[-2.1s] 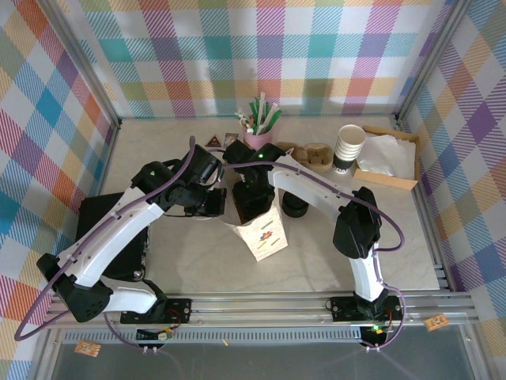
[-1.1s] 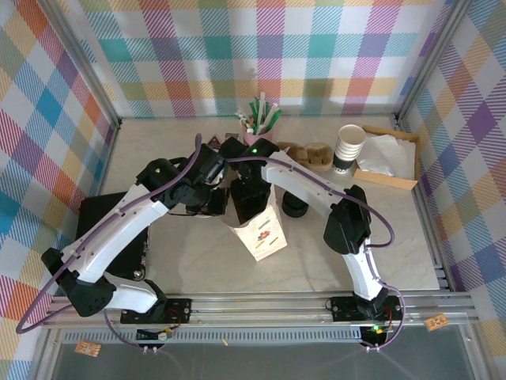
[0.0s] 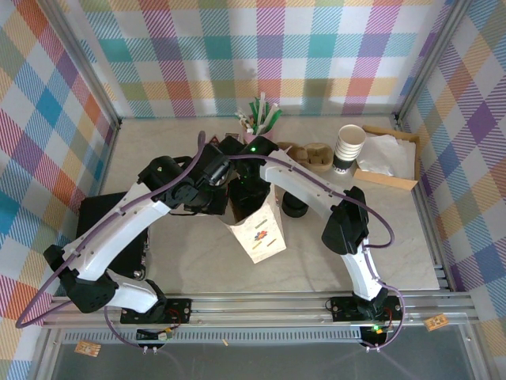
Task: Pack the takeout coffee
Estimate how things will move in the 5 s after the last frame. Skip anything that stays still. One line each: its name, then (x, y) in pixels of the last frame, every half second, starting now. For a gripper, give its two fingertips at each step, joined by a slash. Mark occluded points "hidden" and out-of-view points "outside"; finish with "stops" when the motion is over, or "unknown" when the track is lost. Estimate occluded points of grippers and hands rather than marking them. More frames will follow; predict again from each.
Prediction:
coffee cup with black lid: (249, 202) (249, 202) (249, 203) (247, 203) (245, 203) (244, 202) stops
robot's right gripper: (242, 200)/(263, 191) (237, 202)/(264, 191) (235, 203)/(263, 192) (236, 203)/(256, 195) (235, 203)/(254, 195) (231, 201)/(249, 193) (229, 203)/(249, 194) (226, 203)/(248, 193) stops

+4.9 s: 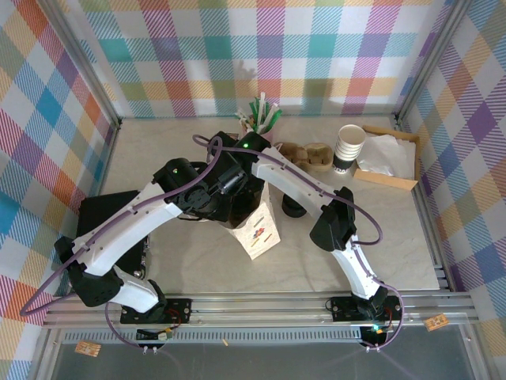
printed paper bag: (246, 209) (247, 208) (245, 207) (238, 207) (230, 207) (227, 207) (227, 207) (228, 206) (233, 203) (239, 200) (242, 198)
coffee cup with black lid: (240, 201) (242, 199) (239, 199) hidden hidden hidden (217, 202) (219, 201) (223, 198) (230, 196) (234, 195)
robot's left gripper: (216, 210)/(216, 210) (216, 209)/(216, 209) (216, 209)/(216, 209) (215, 208)/(215, 208) (209, 201)/(223, 205) (206, 205)/(223, 210) (206, 204)/(226, 210) (209, 204)/(230, 209) (209, 205)/(229, 210) (221, 198)/(242, 201) (225, 195)/(246, 194)
robot's right gripper: (225, 202)/(252, 191) (222, 201)/(249, 191) (221, 201)/(243, 194) (215, 201)/(235, 196) (211, 191)/(231, 188) (209, 187)/(230, 183) (209, 186)/(229, 182) (211, 184)/(231, 179) (215, 174)/(238, 164) (235, 159)/(259, 149) (256, 172)/(281, 163)

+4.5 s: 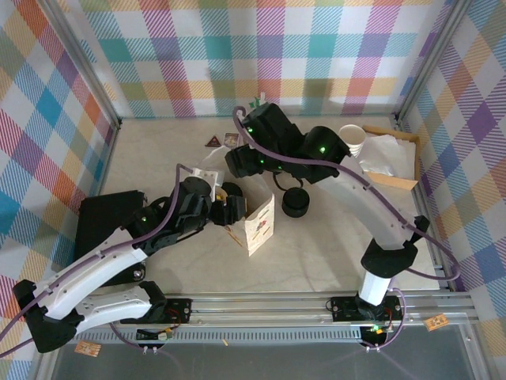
robot's left gripper: (221, 199)/(242, 201) (225, 195)/(246, 194) (220, 192)/(241, 188) (222, 187)/(242, 182) (218, 184)/(238, 178) (217, 183)/(236, 176) (217, 181)/(235, 172) (215, 179)/(232, 166) (215, 183)/(228, 167) (209, 186)/(219, 170) (211, 184)/(219, 167)
robot's right gripper: (234, 159)/(258, 149) (255, 172)/(281, 162) (267, 183)/(291, 176) (267, 191)/(282, 185) (269, 192)/(275, 190) (270, 194)/(271, 194) stops

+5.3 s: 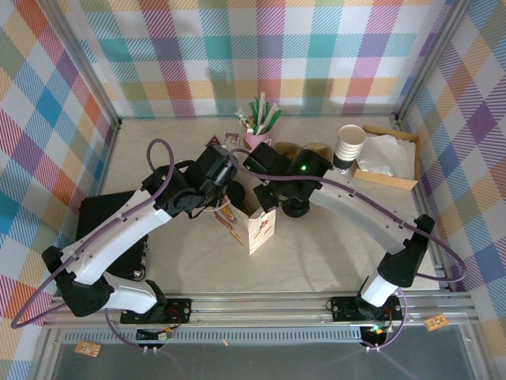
robot's left gripper: (218, 188)/(224, 170) (219, 188)/(223, 171) (221, 181)/(224, 164) (220, 165)/(225, 150) (229, 101)/(242, 94) (270, 119)/(290, 125) (260, 119)/(282, 129) (218, 110)/(239, 108) (199, 120)/(219, 115) (191, 122)/(211, 117) (185, 131)/(204, 126)
robot's right gripper: (270, 195)/(271, 195) (270, 195)/(271, 195) (269, 196)/(273, 194) (264, 195)/(285, 184) (314, 136)/(336, 133) (369, 150)/(391, 159) (371, 151)/(391, 162) (322, 113)/(341, 117) (270, 98)/(283, 100) (257, 93)/(268, 93) (254, 97)/(260, 97)

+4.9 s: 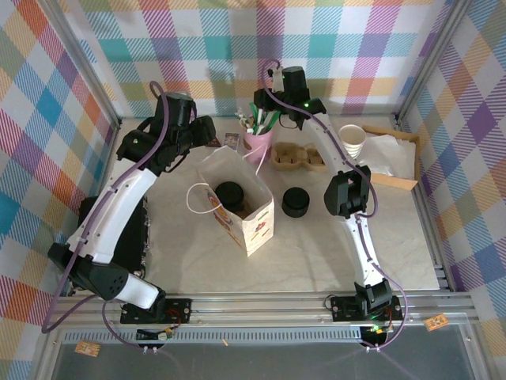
white wrapped straw: (259, 120) (258, 115) (258, 110) (262, 102) (266, 96) (264, 117) (258, 149) (254, 174) (253, 184) (251, 186) (251, 188)
robot's left gripper: (186, 131)/(206, 126) (180, 130)/(200, 125) (179, 134)/(198, 128) (178, 135)/(194, 126) (185, 126)/(199, 118) (188, 114)/(203, 107) (189, 116)/(205, 110) (198, 121)/(214, 117) stops
robot's right gripper: (255, 97)/(261, 97) (253, 98)/(253, 98) (253, 82)/(253, 82) (262, 60)/(262, 59) (276, 42)/(276, 42) (276, 70)/(276, 69) (261, 103)/(262, 103) (249, 137)/(250, 136) (245, 139)/(245, 139) (241, 135)/(241, 134) (239, 155)/(240, 155)

